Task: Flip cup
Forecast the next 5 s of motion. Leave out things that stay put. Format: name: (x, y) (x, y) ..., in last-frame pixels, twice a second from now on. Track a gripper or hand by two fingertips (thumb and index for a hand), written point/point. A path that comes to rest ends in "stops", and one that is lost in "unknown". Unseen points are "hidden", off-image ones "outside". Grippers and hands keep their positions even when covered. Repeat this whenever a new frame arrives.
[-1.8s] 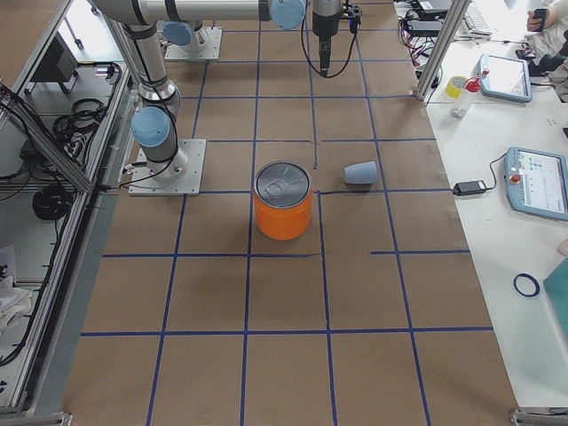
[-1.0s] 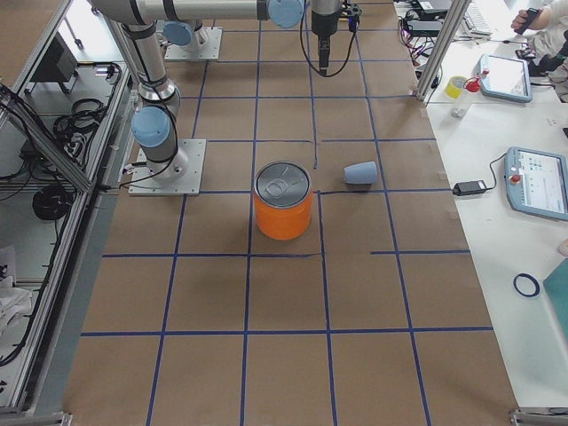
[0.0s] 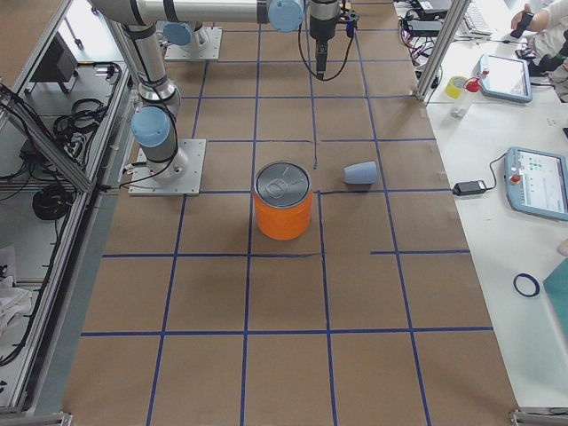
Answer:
light blue cup: (360, 173) (360, 173) (360, 173) (360, 173) (360, 173) (361, 173) (363, 171) (364, 161) (359, 113) (345, 92) (332, 74)
hand on the right: (524, 13)/(515, 22) (523, 13)/(509, 23) (525, 11)/(513, 22) (527, 10)/(516, 20) (526, 10)/(516, 20) (525, 11)/(516, 19) (526, 11)/(517, 18) (527, 11)/(518, 15) (527, 8)/(518, 10) (526, 10)/(516, 15) (524, 12)/(515, 20)
robot's right gripper: (320, 61)/(320, 78) (326, 68)/(326, 85) (339, 97)/(338, 115) (352, 125)/(353, 143) (353, 147)/(357, 165) (351, 160)/(356, 178) (355, 168)/(361, 186) (363, 161)/(369, 175) (357, 110)/(367, 120) (338, 82)/(353, 86) (325, 76)/(341, 73)

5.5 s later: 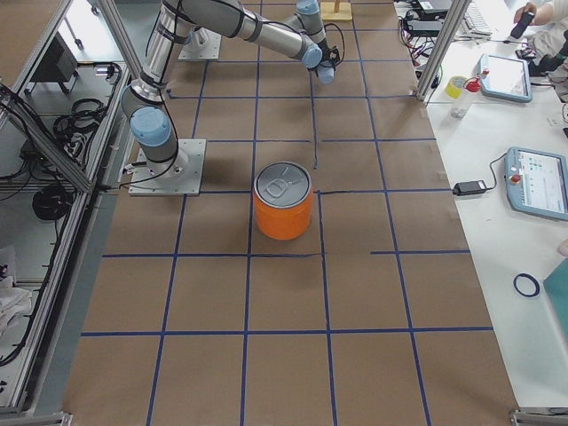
robot's left gripper: outside outside outside outside outside outside (321, 12)/(323, 22) (327, 40)/(329, 47) (328, 54)/(331, 57) (326, 66)/(329, 67) (328, 68)/(330, 68)
robot's right gripper: (318, 76)/(334, 71) (317, 79)/(332, 74) (315, 78)/(333, 73) (317, 67)/(337, 61) (332, 73)/(353, 73) (344, 74)/(358, 84) (340, 73)/(343, 88) (336, 73)/(336, 88) (321, 75)/(322, 90) (315, 75)/(317, 90) (315, 70)/(315, 87)

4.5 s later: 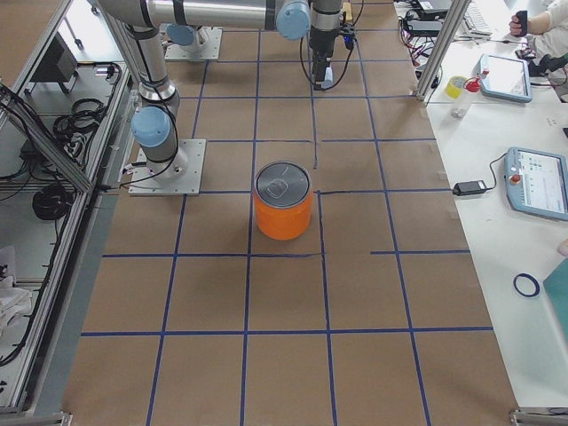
light blue cup: (325, 74) (326, 70) (333, 61) (347, 41) (347, 36) (342, 36) stops
robot's left gripper: (326, 66)/(329, 67) (328, 68)/(330, 68) (336, 59)/(336, 59) (350, 37)/(350, 37) (350, 28)/(350, 28) (343, 30)/(343, 31) (342, 29)/(342, 33) (334, 2)/(335, 14) outside outside outside
robot's right gripper: (315, 75)/(317, 90) (315, 70)/(315, 87) (314, 70)/(314, 87) (310, 65)/(311, 82) (306, 67)/(306, 84) (304, 70)/(305, 87) (304, 71)/(304, 88) (304, 72)/(304, 88) (304, 72)/(304, 88) (303, 71)/(304, 88) (302, 66)/(302, 83)

